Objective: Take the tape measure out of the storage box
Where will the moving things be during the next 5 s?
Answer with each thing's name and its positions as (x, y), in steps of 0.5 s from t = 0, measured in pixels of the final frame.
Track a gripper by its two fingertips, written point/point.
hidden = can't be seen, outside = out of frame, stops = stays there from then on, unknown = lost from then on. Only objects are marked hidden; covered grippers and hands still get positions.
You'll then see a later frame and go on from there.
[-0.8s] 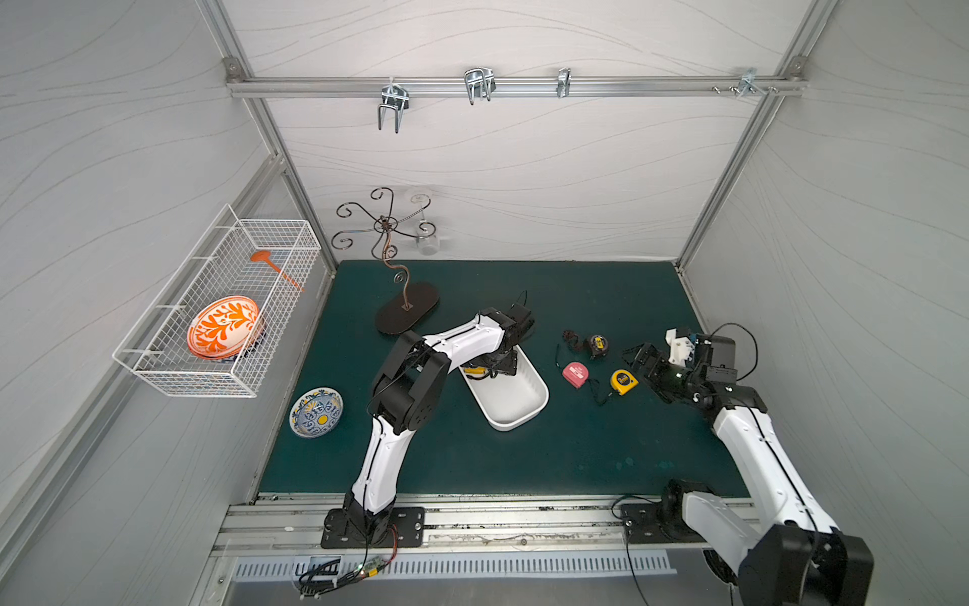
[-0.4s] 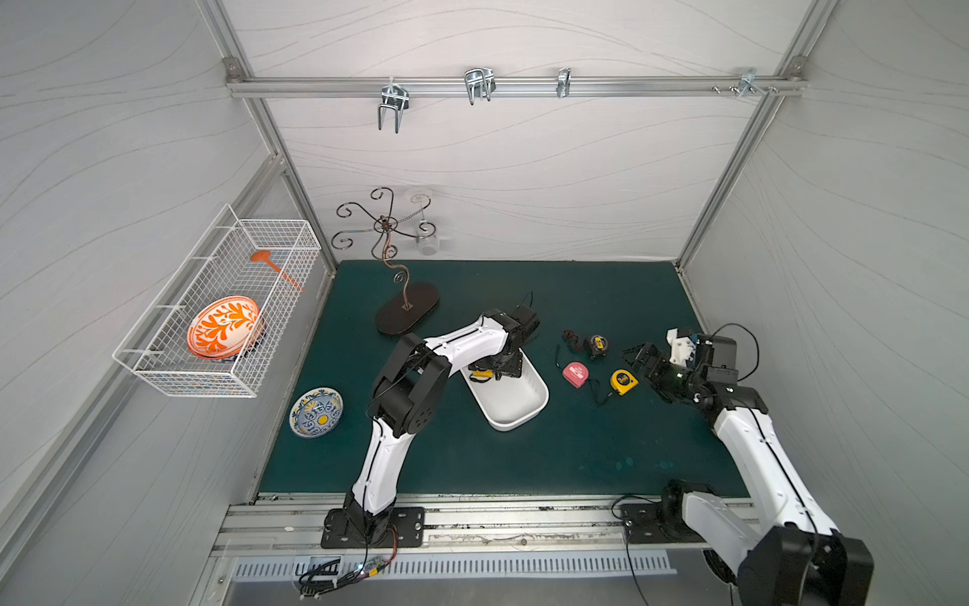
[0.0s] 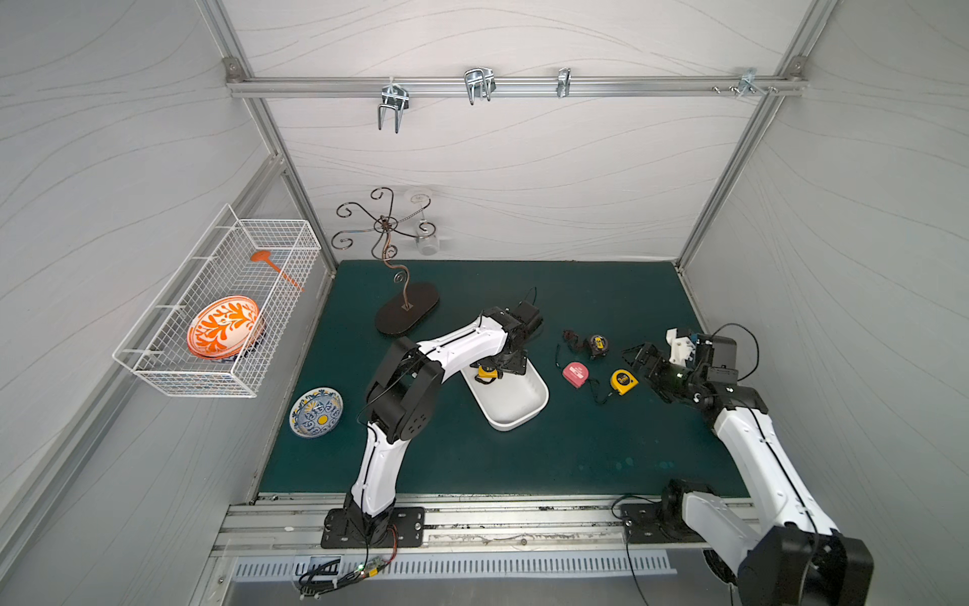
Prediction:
yellow tape measure: (486, 371) (486, 371) (486, 372) (494, 353) (509, 335) (524, 331) (529, 330) (544, 324) (596, 308) (620, 324) (625, 342)
left gripper: (500, 377)/(484, 365) (498, 376)/(482, 366) (496, 375)/(478, 368) (503, 352)/(485, 355) (516, 329)/(502, 341) (528, 324)/(517, 338) (532, 323)/(521, 338) (533, 319)/(522, 334) (532, 313)/(525, 327) (511, 330)/(511, 345) (497, 336)/(502, 354)
right gripper: (625, 359)/(636, 348) (625, 359)/(636, 348) (624, 357)/(635, 347) (605, 361)/(615, 348) (571, 362)/(579, 347) (542, 351)/(550, 335) (532, 342)/(539, 327) (543, 334)/(551, 322) (593, 317)/(603, 308) (619, 332)/(629, 322) (625, 349)/(634, 338)

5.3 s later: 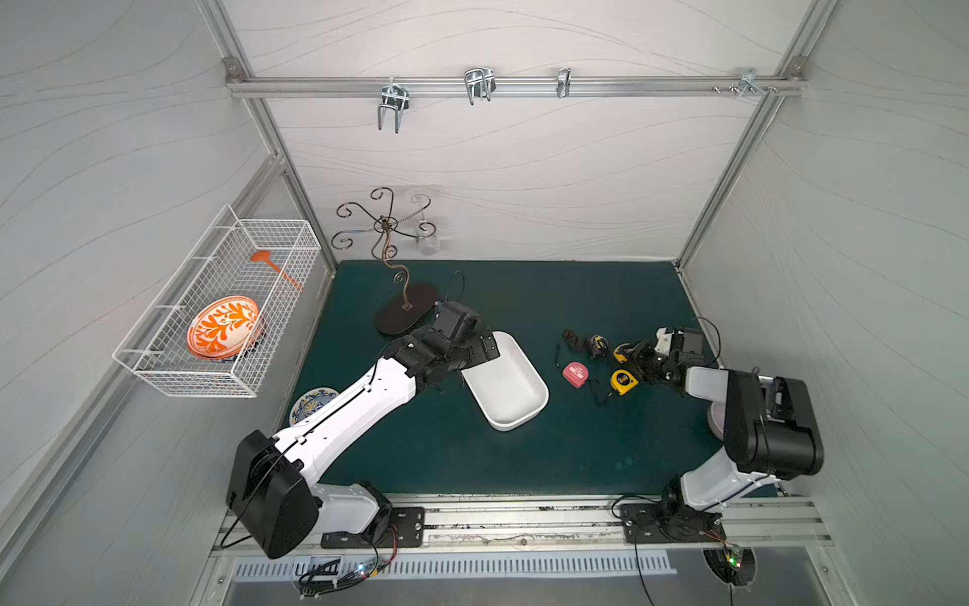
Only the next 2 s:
left gripper: (492, 336)/(498, 355) (470, 342)/(477, 359) (452, 355)/(457, 375) (436, 359)/(438, 379) (418, 353)/(419, 371)
right gripper: (624, 359)/(631, 347) (624, 355)/(630, 341) (614, 354)/(619, 339) (608, 361)/(612, 346) (606, 370)/(609, 355)

